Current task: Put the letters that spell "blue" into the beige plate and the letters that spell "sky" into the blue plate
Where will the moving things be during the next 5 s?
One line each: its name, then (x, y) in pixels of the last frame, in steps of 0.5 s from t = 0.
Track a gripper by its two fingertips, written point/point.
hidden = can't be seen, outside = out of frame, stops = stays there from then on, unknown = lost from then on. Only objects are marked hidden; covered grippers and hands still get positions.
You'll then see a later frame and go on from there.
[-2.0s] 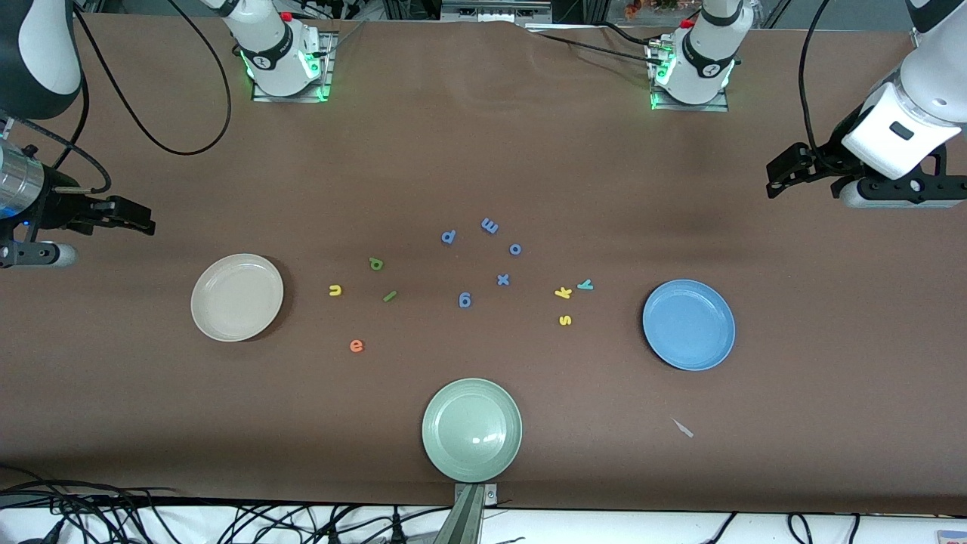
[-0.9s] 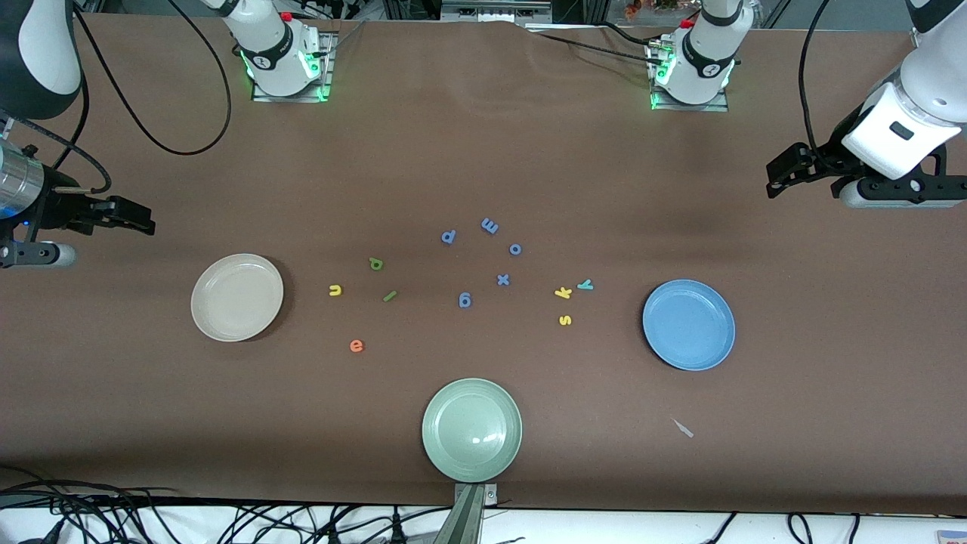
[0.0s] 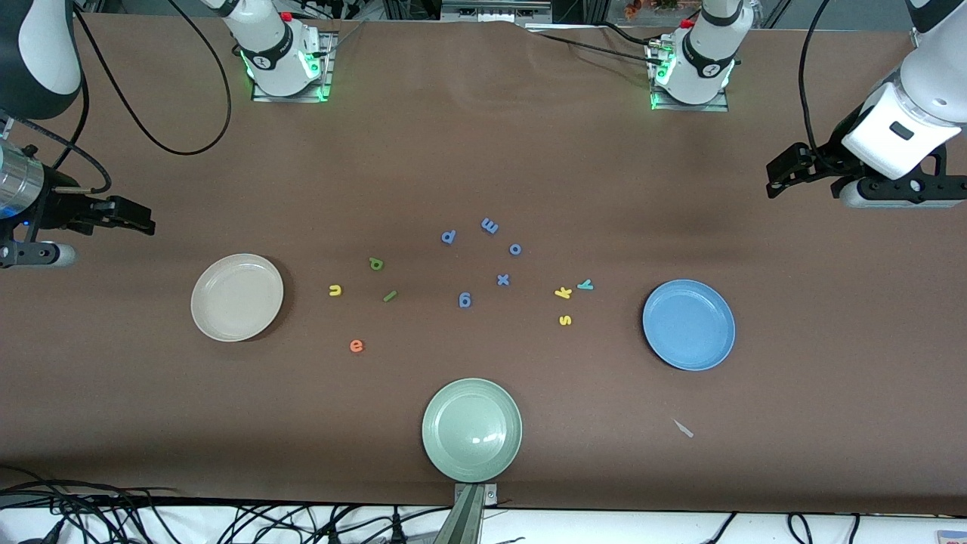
yellow letter u: (335, 290) (335, 290) (335, 290) (335, 290) (335, 290) (335, 290) hidden (335, 290) (336, 290) (336, 290) (315, 293)
robot's right gripper: (95, 230)/(151, 230) (95, 230)/(151, 230) (95, 230)/(151, 230) (100, 231)/(155, 231) (197, 265)/(246, 258) (279, 301)/(323, 298) (308, 294)/(347, 295) (319, 286)/(352, 289) (330, 286)/(348, 289) stops

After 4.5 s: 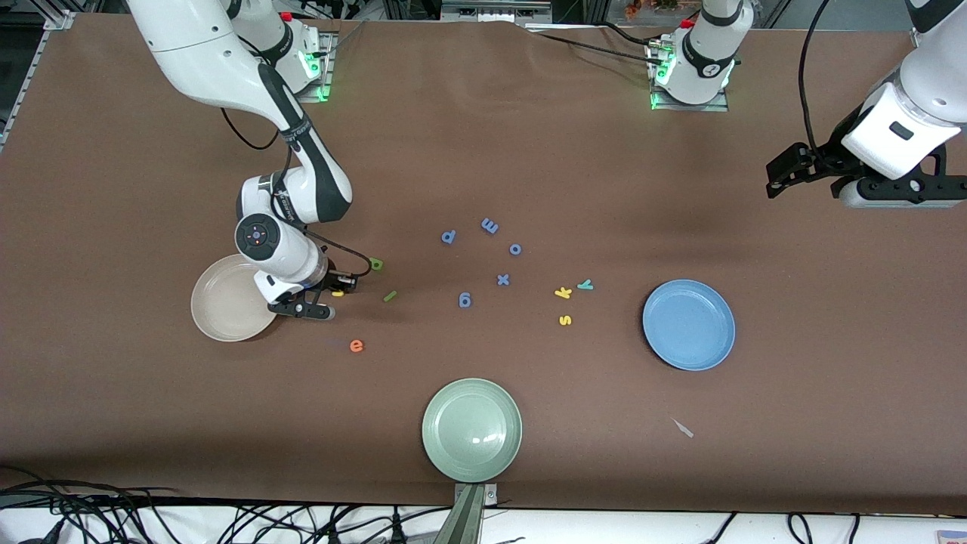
yellow letter u: (337, 290) (316, 293) (295, 295) (274, 298) (249, 301) stops
robot's left gripper: (771, 192)/(830, 191) (770, 192)/(829, 191) (770, 192)/(829, 191) (769, 192)/(829, 192) (679, 202)/(733, 212) (610, 252)/(655, 265) (564, 279)/(606, 287) (552, 285)/(591, 273) (553, 296)/(578, 265) (557, 302)/(571, 276) (560, 298)/(568, 282)
robot's right gripper: (333, 288)/(347, 289) (334, 289)/(345, 290) (324, 292)/(335, 292) (262, 295)/(274, 294) (232, 296)/(266, 293) (287, 286)/(327, 286) (322, 272)/(360, 278) (348, 255)/(384, 263) (355, 249)/(390, 257) (358, 254)/(390, 261) (364, 257)/(385, 261)

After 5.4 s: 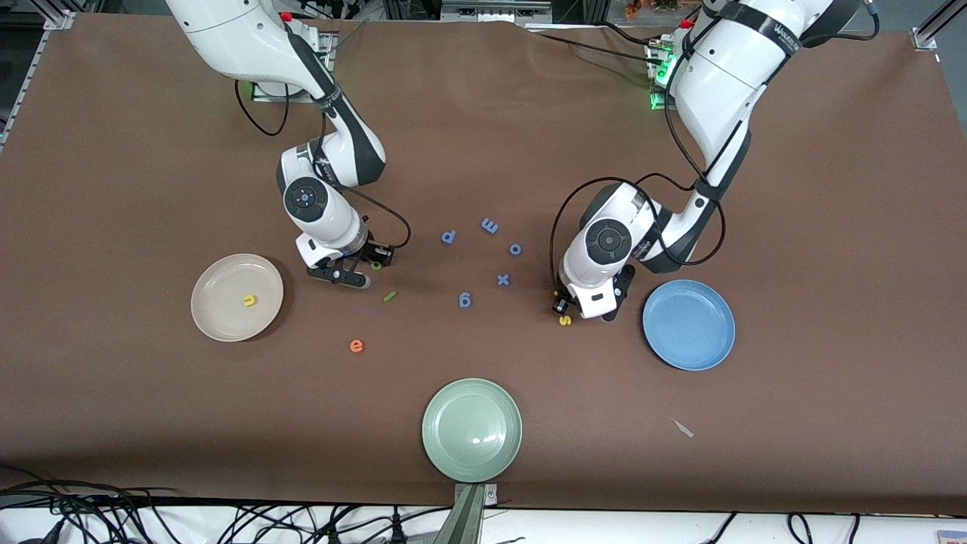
green letter b: (376, 264) (376, 265) (373, 270) (348, 280) (310, 292) (273, 305) hidden hidden hidden (263, 308) (263, 308)
yellow letter k: (562, 292) hidden hidden hidden hidden (677, 310) stops
robot's left gripper: (560, 298)/(564, 288) (573, 299)/(577, 290) (636, 308)/(642, 300) (672, 313)/(680, 306) (655, 323)/(683, 298) (598, 293)/(619, 258) (573, 281)/(586, 252) (585, 291)/(596, 264) (583, 292)/(592, 268) (584, 292)/(591, 272) (584, 289)/(589, 277)
robot's right gripper: (366, 259)/(384, 263) (368, 261)/(384, 264) (370, 266)/(384, 269) (340, 276)/(355, 279) (273, 292)/(290, 292) (229, 297)/(252, 295) (239, 307)/(282, 304) (300, 315)/(341, 313) (323, 336)/(363, 334) (336, 344)/(375, 341) (343, 344)/(370, 343)

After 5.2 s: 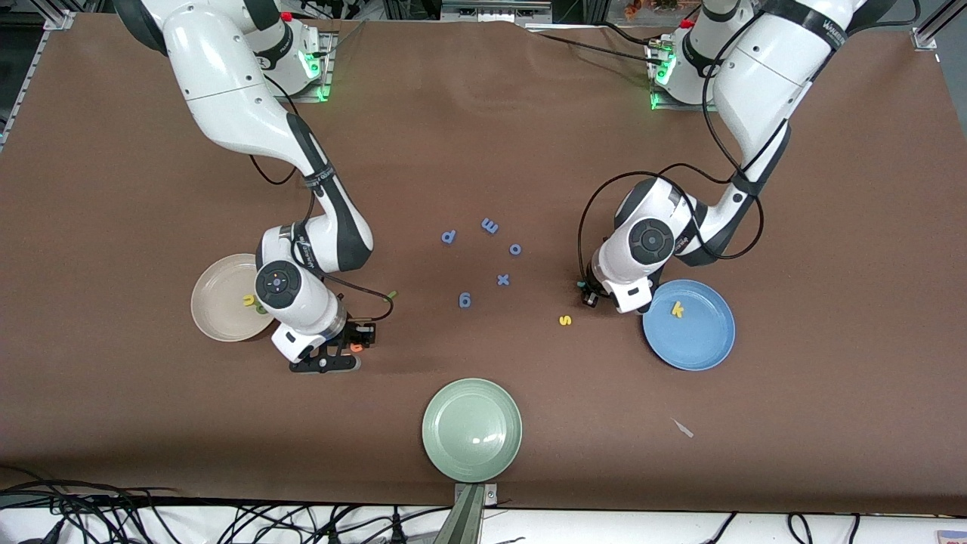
orange letter e: (357, 346) (355, 346) (334, 341) (289, 326) (259, 312) hidden hidden (254, 307) stops
teal letter y: (585, 284) (588, 284) hidden (657, 319) hidden hidden hidden (662, 316) stops
robot's left gripper: (585, 288)/(588, 279) (589, 288)/(593, 278) (638, 300)/(643, 290) (663, 317)/(671, 303) (632, 324)/(657, 293) (586, 312)/(618, 288) (576, 325)/(598, 294) (559, 328)/(570, 303) (563, 327)/(570, 309) (560, 330)/(567, 311) (562, 326)/(565, 316)
robot's right gripper: (345, 345)/(367, 344) (349, 346)/(362, 346) (333, 343)/(347, 342) (280, 326)/(294, 324) (243, 304)/(262, 301) (261, 302)/(302, 296) (293, 298)/(334, 295) (336, 293)/(376, 297) (366, 294)/(402, 309) (378, 290)/(406, 305) (391, 296)/(394, 298)

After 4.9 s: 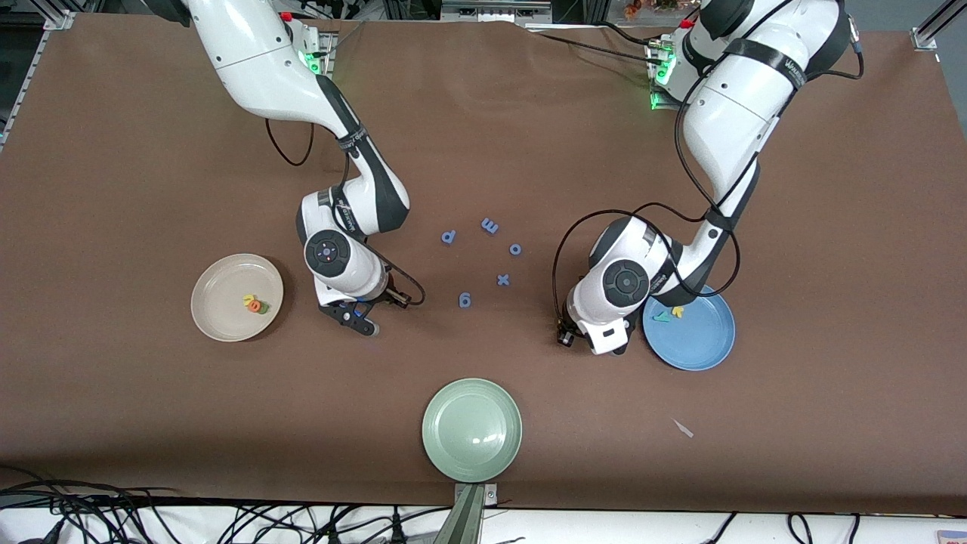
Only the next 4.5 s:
robot's left gripper: (561, 327)/(566, 315) (575, 323)/(579, 313) (643, 313)/(650, 304) (682, 325)/(690, 318) (676, 341)/(707, 323) (678, 300)/(728, 294) (730, 226)/(787, 230) (733, 227)/(787, 232) (753, 233)/(808, 237) (751, 233)/(806, 237)
robot's right gripper: (389, 295)/(397, 299) (382, 298)/(385, 300) (299, 288)/(303, 288) (241, 282)/(250, 282) (239, 287)/(279, 284) (287, 279)/(331, 282) (288, 253)/(335, 258) (239, 237)/(290, 240) (138, 223)/(193, 223) (78, 209)/(136, 211)

